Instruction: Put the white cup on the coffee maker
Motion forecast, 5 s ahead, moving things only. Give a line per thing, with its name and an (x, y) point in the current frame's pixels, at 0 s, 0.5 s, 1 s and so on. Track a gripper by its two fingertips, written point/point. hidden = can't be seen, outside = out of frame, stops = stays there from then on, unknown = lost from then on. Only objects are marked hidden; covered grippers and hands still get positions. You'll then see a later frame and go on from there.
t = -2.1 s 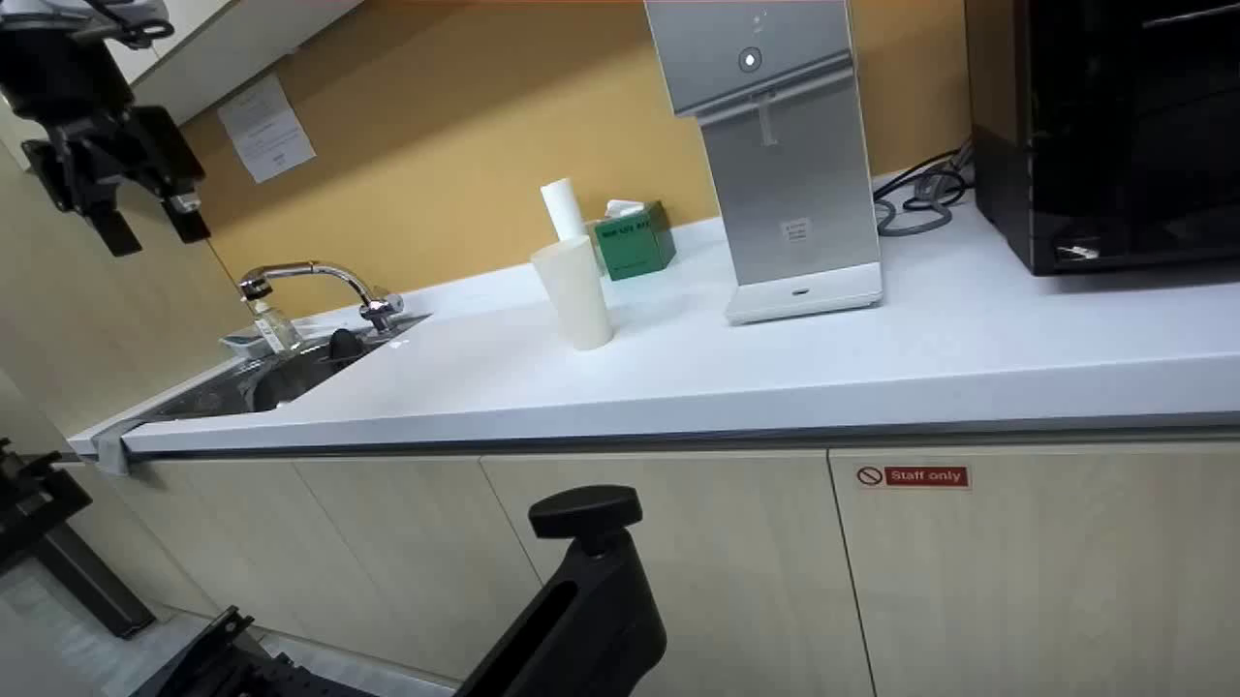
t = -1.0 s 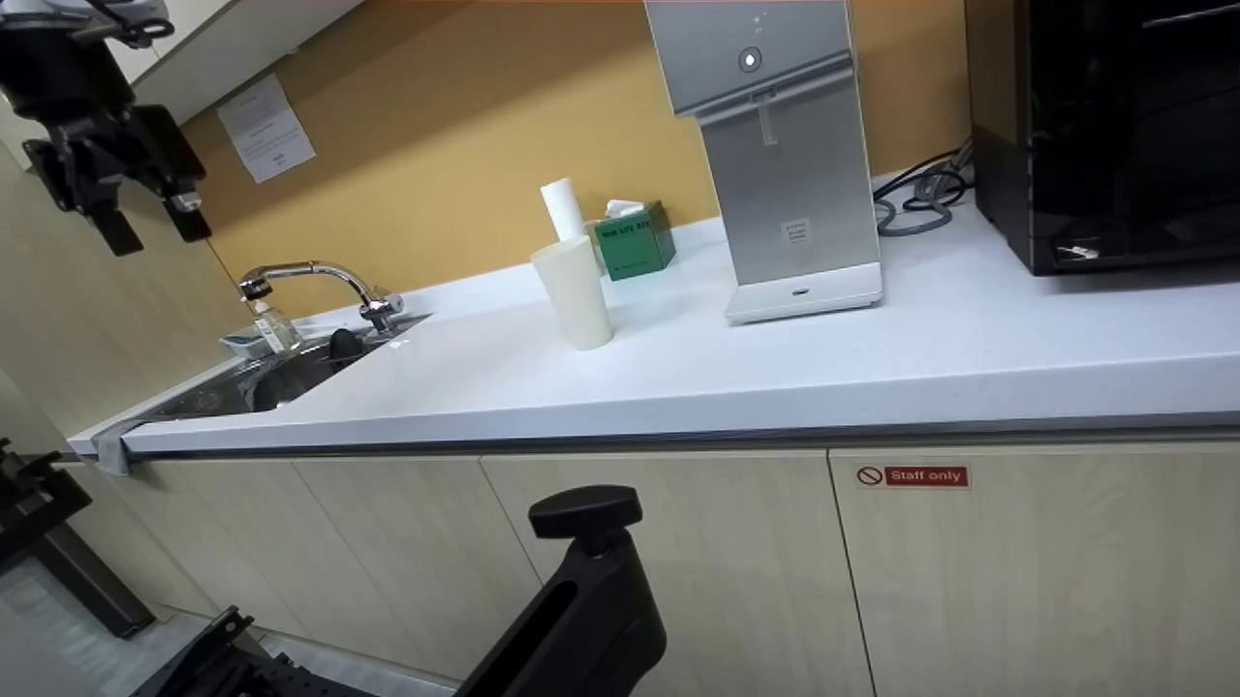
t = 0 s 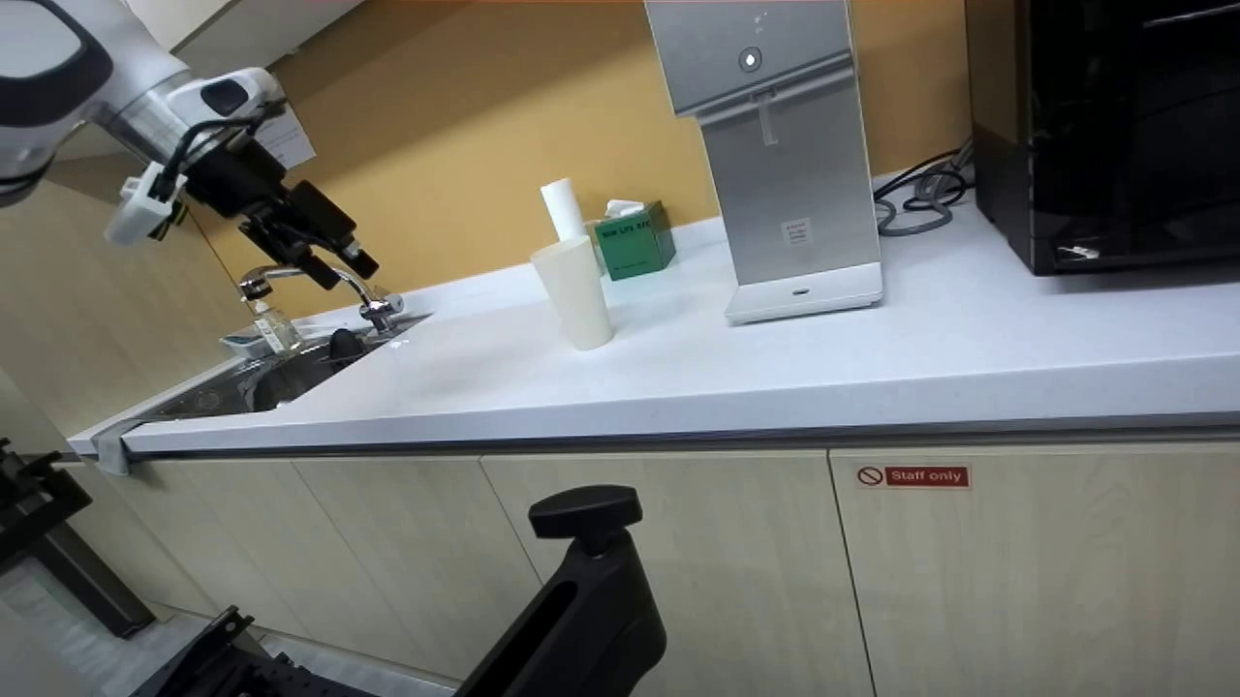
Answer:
gripper: (372, 270)/(336, 281) (383, 255)/(353, 270) (432, 255)/(421, 271) (442, 326)/(449, 320) (449, 344)/(455, 329) (476, 315)/(466, 308) (508, 303)/(484, 299) (509, 300)/(484, 298) (520, 283)/(491, 284) (542, 292)/(511, 292) (571, 289)/(543, 288)

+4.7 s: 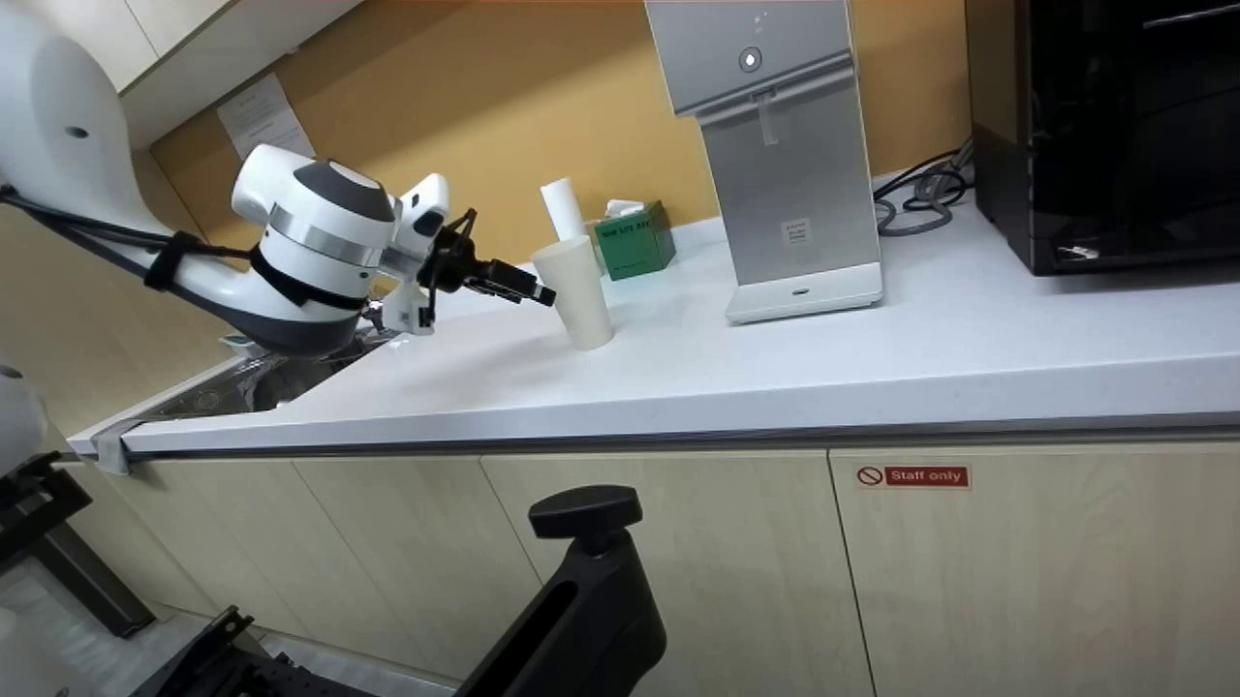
white cup: (573, 292) (577, 287) (586, 280) (596, 255) (610, 238) (634, 231) (684, 229) (734, 228) (752, 219) (758, 221) (759, 230)
gripper: (552, 298)/(522, 297) (574, 287)/(547, 287) (588, 283)/(569, 284) (596, 259)/(577, 261) (607, 242)/(590, 244) (625, 236)/(609, 238) (695, 226)/(678, 229) (728, 235)/(708, 235) (747, 225)/(726, 222) (754, 226)/(732, 223) (754, 237)/(733, 234)

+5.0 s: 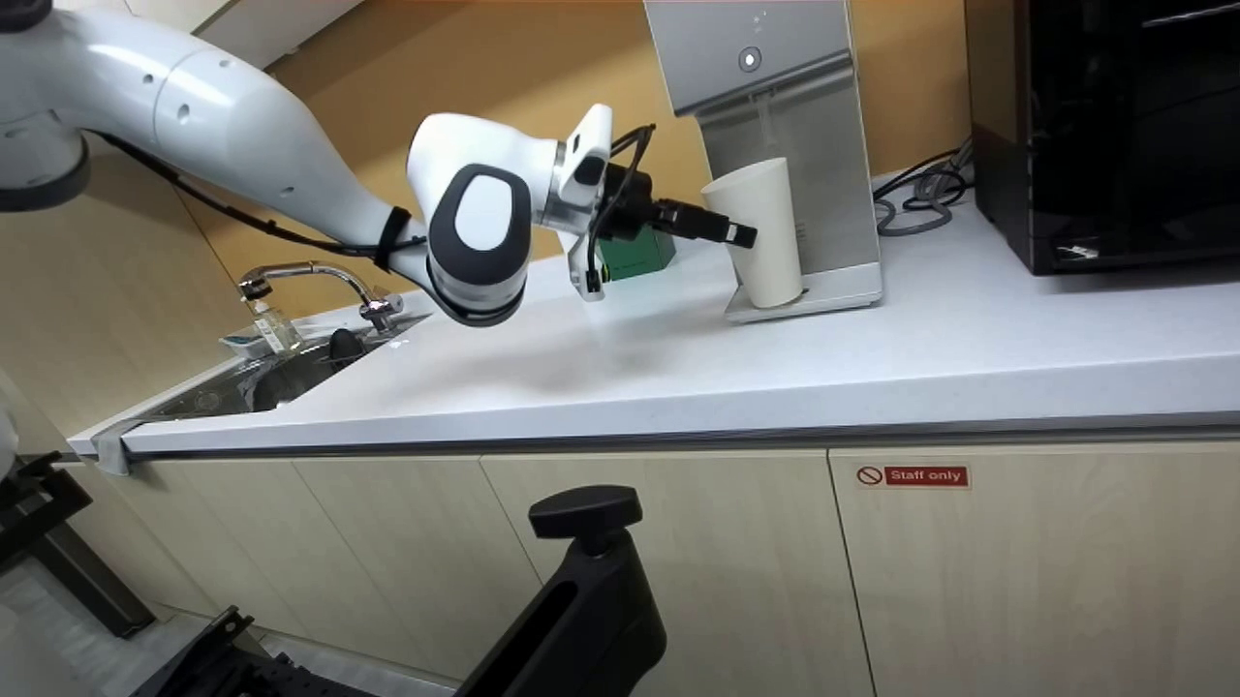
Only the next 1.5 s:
gripper: (754, 237)/(733, 234) (753, 240)/(731, 237) (765, 232)/(742, 228) (778, 228)/(752, 225)

